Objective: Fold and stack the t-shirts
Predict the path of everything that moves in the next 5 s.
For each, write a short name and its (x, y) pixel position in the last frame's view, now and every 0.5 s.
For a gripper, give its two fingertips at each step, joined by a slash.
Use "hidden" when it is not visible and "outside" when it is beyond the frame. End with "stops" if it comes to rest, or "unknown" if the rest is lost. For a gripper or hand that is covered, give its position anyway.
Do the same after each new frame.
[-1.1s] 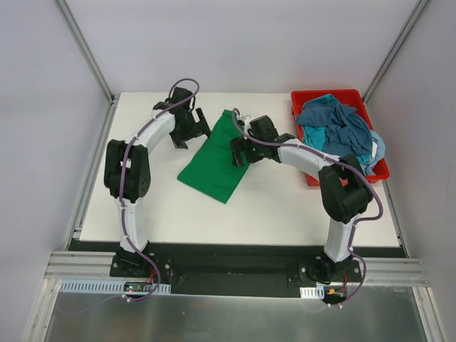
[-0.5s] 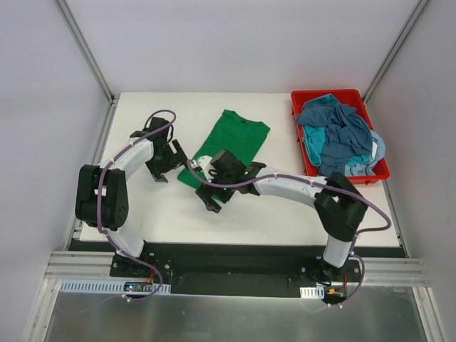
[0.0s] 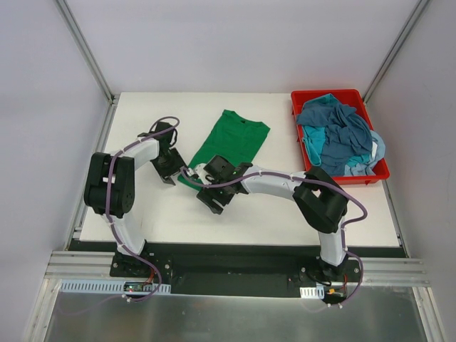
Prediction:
green t-shirt: (225, 155) (224, 155) (222, 169) (212, 187) (213, 187) (217, 182) stops
robot's left gripper: (176, 183)/(186, 176) (182, 180)/(183, 179) (176, 182)/(177, 182) (165, 173)/(165, 173) (182, 158)/(183, 158) (199, 145)/(199, 145) (210, 151)/(211, 151) (203, 148)/(223, 138) (202, 165)/(222, 156) (199, 192)/(220, 182) (188, 187)/(210, 178)
robot's right gripper: (214, 211)/(223, 196) (221, 201)/(224, 197) (218, 210)/(218, 210) (204, 215)/(204, 215) (224, 193)/(224, 193) (238, 177)/(238, 177) (245, 179)/(246, 179) (246, 180)/(265, 179) (219, 191)/(235, 189) (230, 170)/(247, 171) (235, 170)/(252, 168)

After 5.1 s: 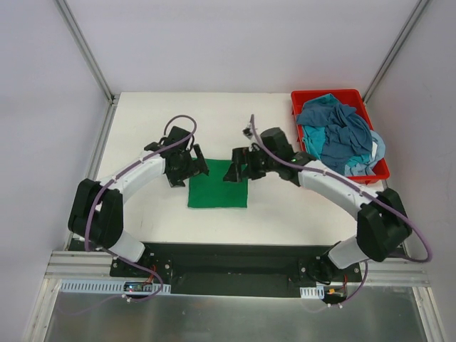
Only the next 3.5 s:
green t-shirt: (218, 184) (218, 184) (217, 181) (204, 164) (166, 131) (159, 129) (153, 126) (148, 124)
robot's left gripper: (185, 184)/(207, 174) (182, 190)/(203, 182) (193, 190)/(198, 189) (181, 160)/(182, 160) (140, 127)/(141, 126) (128, 123)/(129, 123) (113, 119)/(135, 113) (132, 165)/(155, 152)
robot's right gripper: (224, 179)/(241, 175) (219, 196)/(237, 196) (231, 185)/(249, 184) (264, 180)/(285, 178) (272, 174)/(294, 170) (273, 173)/(296, 169) (278, 170)/(302, 169) (291, 178)/(314, 181)

